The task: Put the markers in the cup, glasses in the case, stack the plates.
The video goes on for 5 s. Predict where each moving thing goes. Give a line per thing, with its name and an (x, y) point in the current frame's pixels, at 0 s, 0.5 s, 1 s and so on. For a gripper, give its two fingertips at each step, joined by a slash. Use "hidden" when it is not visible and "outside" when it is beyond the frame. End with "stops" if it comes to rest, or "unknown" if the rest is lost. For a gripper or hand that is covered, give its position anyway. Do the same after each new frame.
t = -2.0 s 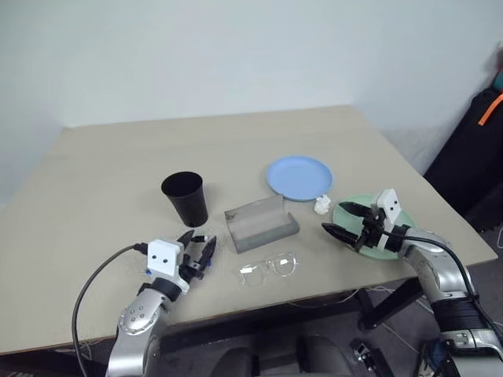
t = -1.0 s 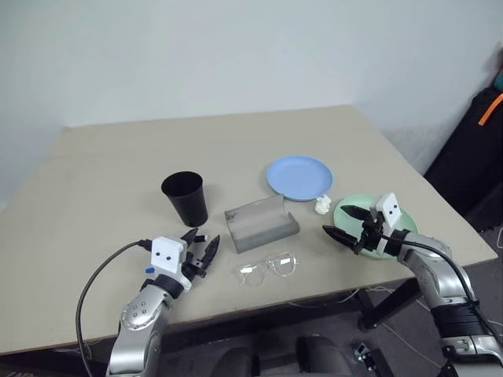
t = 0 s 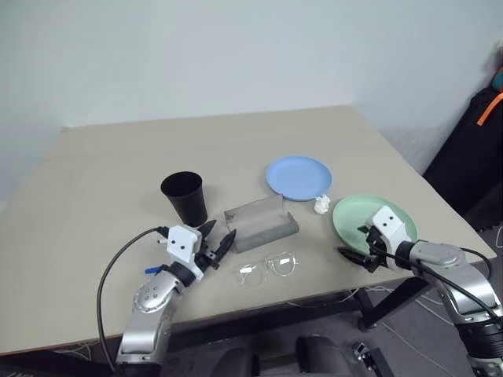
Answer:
green plate: (375, 226) (376, 216) (377, 204) (379, 192) (327, 155) (297, 175) stops
crumpled white paper: (322, 204) (322, 204) (322, 204) (322, 204) (322, 204) (322, 204) (322, 205) (322, 205) (324, 203) (319, 164) (301, 187)
right gripper: (336, 248)/(357, 229) (343, 240)/(359, 224) (350, 226)/(360, 215) (358, 212)/(362, 205) (308, 180)/(312, 174) (294, 188)/(302, 167) (300, 195)/(311, 175) (308, 201)/(319, 189) (316, 201)/(325, 195) (310, 160)/(320, 156) (302, 167)/(321, 156)

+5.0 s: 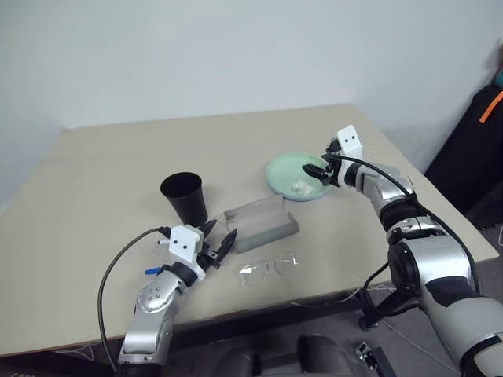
clear glasses: (267, 269) (267, 269) (267, 269) (267, 269) (267, 269) (267, 269) (269, 268) (270, 262) (276, 238) (262, 206) (262, 222)
left gripper: (217, 219)/(237, 229) (200, 189)/(219, 202) (259, 220)/(263, 243) (272, 239)/(273, 261) (270, 252)/(269, 273) (272, 253)/(270, 273) (271, 257)/(270, 267) (271, 253)/(271, 258) (276, 229)/(276, 234) (264, 199)/(263, 203) (263, 214)/(263, 219)
right gripper: (302, 167)/(321, 156) (316, 212)/(329, 194) (311, 225)/(325, 207) (312, 229)/(327, 214) (311, 232)/(327, 217) (308, 229)/(324, 214) stops

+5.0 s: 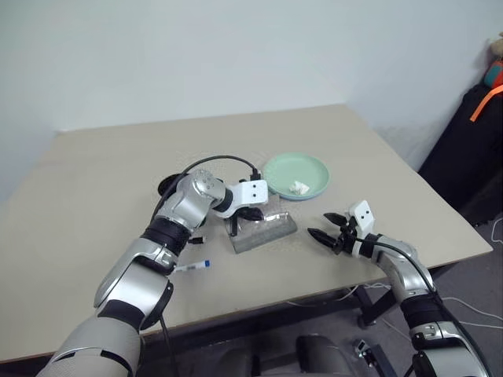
clear glasses: (262, 222) (261, 225) (262, 229) (263, 230) (263, 235) hidden hidden hidden hidden hidden hidden
grey glasses case: (260, 224) (262, 226) (262, 228) (263, 229) (265, 236) stops
blue-capped marker: (178, 268) (178, 268) (178, 268) (178, 268) (178, 268) (178, 268) (178, 268) (178, 269) (173, 279) (178, 277) (207, 219)
left gripper: (263, 214)/(263, 219) (262, 218)/(260, 236) (271, 189)/(274, 204) (257, 196)/(257, 201) (262, 219)/(262, 224) (250, 232)/(249, 240) (202, 246)/(197, 267) (192, 262)/(185, 291) (187, 269)/(185, 281) (190, 272)/(189, 280) (214, 211)/(215, 220)
right gripper: (307, 229)/(323, 214) (307, 229)/(322, 214) (304, 230)/(321, 215) (304, 229)/(320, 214) (306, 224)/(321, 210) (305, 224)/(321, 210) (302, 228)/(317, 213) (298, 231)/(313, 216) (299, 230)/(315, 215) (299, 224)/(312, 208) (293, 232)/(303, 213)

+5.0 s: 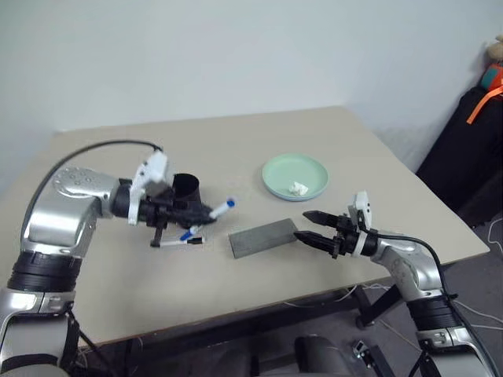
blue-capped marker: (207, 219) (193, 179) (179, 140) (178, 156) (189, 202) stops
black-capped marker: (182, 241) (182, 241) (182, 241) (182, 241) (182, 241) (182, 241) (182, 241) (182, 241) (177, 247) (176, 254) (179, 240)
left gripper: (214, 211)/(215, 220) (197, 170)/(200, 176) (180, 130)/(185, 133) (177, 145)/(183, 148) (171, 143)/(190, 148) (171, 137)/(184, 160) (168, 221)/(165, 251) (184, 237)/(180, 262) (187, 243)/(186, 258) (186, 250)/(186, 255) (189, 236)/(189, 242)
right gripper: (293, 232)/(303, 213) (292, 233)/(301, 213) (290, 233)/(300, 214) (289, 230)/(300, 211) (289, 229)/(299, 210) (288, 229)/(299, 210) (291, 222)/(301, 201) stops

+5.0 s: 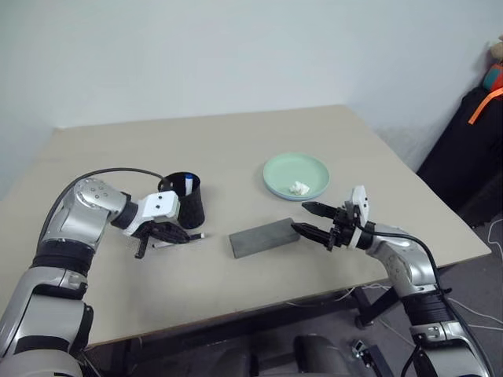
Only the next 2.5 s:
black-capped marker: (179, 240) (205, 164) (191, 150) (178, 153) (177, 189) hidden
left gripper: (189, 236)/(189, 242) (210, 156)/(212, 161) (194, 140)/(198, 144) (181, 142)/(186, 146) (169, 141)/(186, 149) (156, 134)/(179, 144)
right gripper: (291, 225)/(301, 203) (286, 218)/(297, 196) (282, 215)/(293, 193) (278, 214)/(289, 191) (279, 217)/(290, 195) (281, 220)/(290, 199)

